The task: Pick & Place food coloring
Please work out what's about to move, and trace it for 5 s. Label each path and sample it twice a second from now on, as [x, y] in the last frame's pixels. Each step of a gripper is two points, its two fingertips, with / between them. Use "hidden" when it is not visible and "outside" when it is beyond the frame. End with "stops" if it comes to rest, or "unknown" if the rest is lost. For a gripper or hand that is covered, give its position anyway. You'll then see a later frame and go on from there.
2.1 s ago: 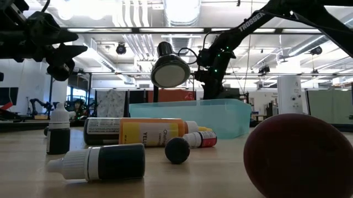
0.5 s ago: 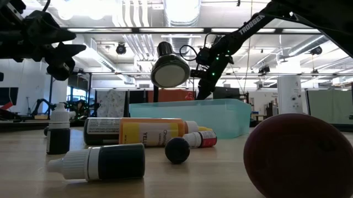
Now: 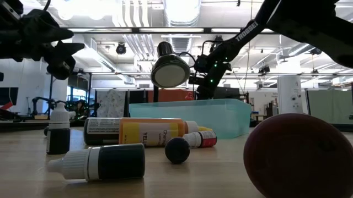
robot's right gripper: [193, 111]/[194, 111] [193, 112]/[193, 111] [191, 110]/[193, 111] [192, 115]/[193, 114] [194, 121]/[193, 119] [194, 121]/[193, 119] [199, 124]/[198, 123] [203, 129]/[201, 128] [202, 129]/[202, 129] [199, 102]/[200, 103] [205, 48]/[206, 49]

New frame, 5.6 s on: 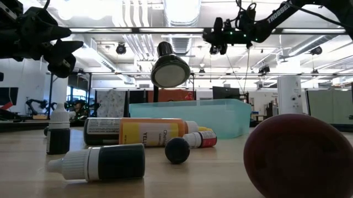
small dark dropper bottle: [205, 36] [205, 40] [205, 43] [205, 49] [200, 53] [199, 59] [202, 67] [205, 74] [210, 74] [216, 74] [221, 84]
robot's right gripper: [202, 38]/[203, 39] [204, 44]/[204, 45] [204, 45]/[205, 46] [203, 51]/[204, 52] [197, 53]/[198, 54] [202, 65]/[202, 65] [197, 69]/[198, 69] [208, 77]/[209, 78] [210, 76]/[211, 77] [218, 75]/[218, 76] [226, 84]/[226, 86]

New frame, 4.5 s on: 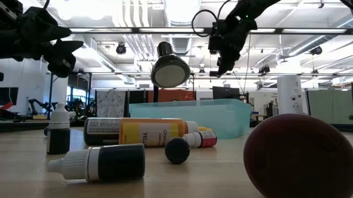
small dark dropper bottle: [216, 74] [221, 84] [224, 105] hidden hidden hidden hidden hidden hidden hidden hidden
robot's right gripper: [218, 75]/[218, 76] [226, 84]/[226, 86] [222, 103]/[222, 105] [215, 90]/[216, 97] [210, 74]/[209, 79] [212, 73]/[207, 80] [240, 64]/[226, 74] [311, 102]/[274, 110] [322, 115]/[269, 123] [316, 129]/[250, 129] [326, 139]/[260, 137]

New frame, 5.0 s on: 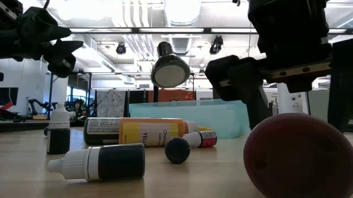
large red food coloring bottle: [299, 156] [299, 156] [299, 156] [285, 146] [267, 134] [252, 131] [240, 142] [227, 142] hidden hidden hidden
small black bottle with white cap: [178, 150] [178, 150] [178, 150] [178, 150] [178, 150] [178, 150] [178, 150] [172, 149] [162, 147] [151, 144] [141, 142]
robot's right gripper: [326, 139]/[260, 137] [318, 142]/[267, 140] [311, 137]/[264, 136] [304, 136]/[276, 136] [299, 138]/[273, 139] [301, 143]/[270, 143] [295, 151]/[268, 150] [280, 146]/[259, 146] [277, 131]/[268, 133] [315, 73]/[307, 78] outside

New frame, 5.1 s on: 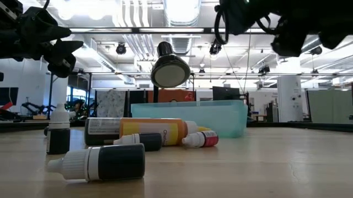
robot's right gripper: outside outside outside outside outside outside outside outside outside outside [326, 85]/[315, 92]

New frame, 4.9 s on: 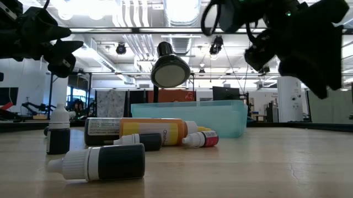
robot's right gripper: [340, 88]/[327, 96] [293, 66]/[283, 73] [288, 66]/[279, 74] [275, 64]/[266, 73] [278, 64]/[262, 73] [277, 64]/[261, 73] [274, 63]/[254, 72] [267, 61]/[250, 71] [259, 56]/[246, 66] [278, 40]/[266, 48] outside/[325, 32]

